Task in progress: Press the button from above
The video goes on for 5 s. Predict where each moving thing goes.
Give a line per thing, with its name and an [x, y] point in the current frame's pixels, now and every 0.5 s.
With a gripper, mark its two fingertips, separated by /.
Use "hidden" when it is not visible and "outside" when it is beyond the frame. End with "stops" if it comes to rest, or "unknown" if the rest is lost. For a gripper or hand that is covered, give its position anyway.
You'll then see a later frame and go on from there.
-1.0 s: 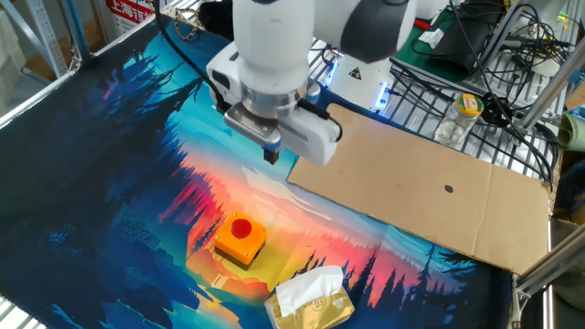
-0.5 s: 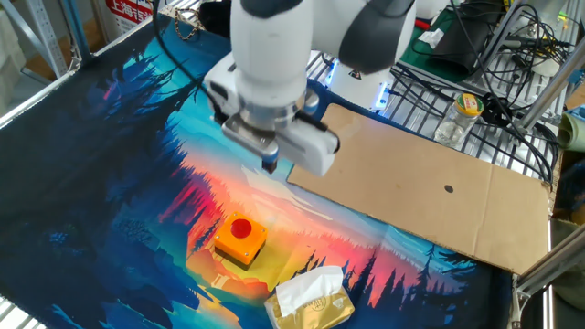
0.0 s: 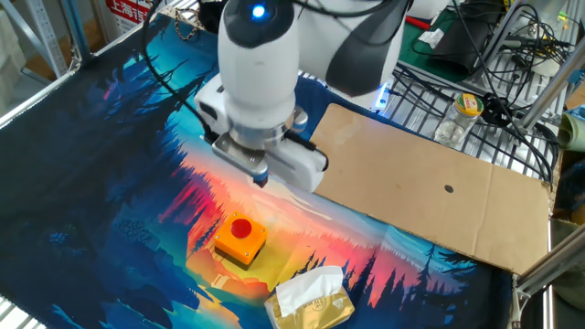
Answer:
gripper: [261, 182]/[261, 182] [256, 193]/[256, 193] [251, 199]/[251, 199] [248, 201]/[248, 201] [248, 205]/[248, 205] [247, 217]/[247, 217] [242, 221]/[242, 221] [239, 220]/[239, 220] [243, 219]/[243, 219] [244, 221]/[244, 221] [244, 224]/[244, 224]

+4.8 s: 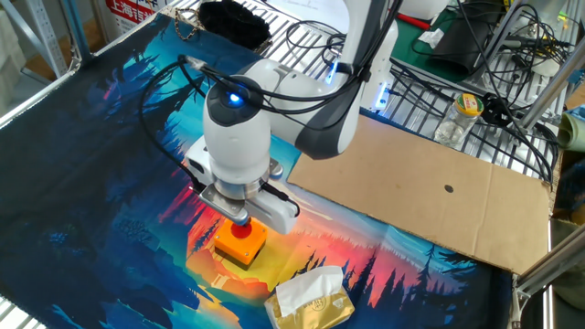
gripper: [244, 222]/[244, 222] [241, 230]/[241, 230] [240, 233]/[240, 233] [244, 228]/[244, 228] [248, 222]/[248, 222] [245, 216]/[245, 216] [238, 200]/[238, 200] [230, 185]/[230, 185] [233, 182]/[233, 182] stops

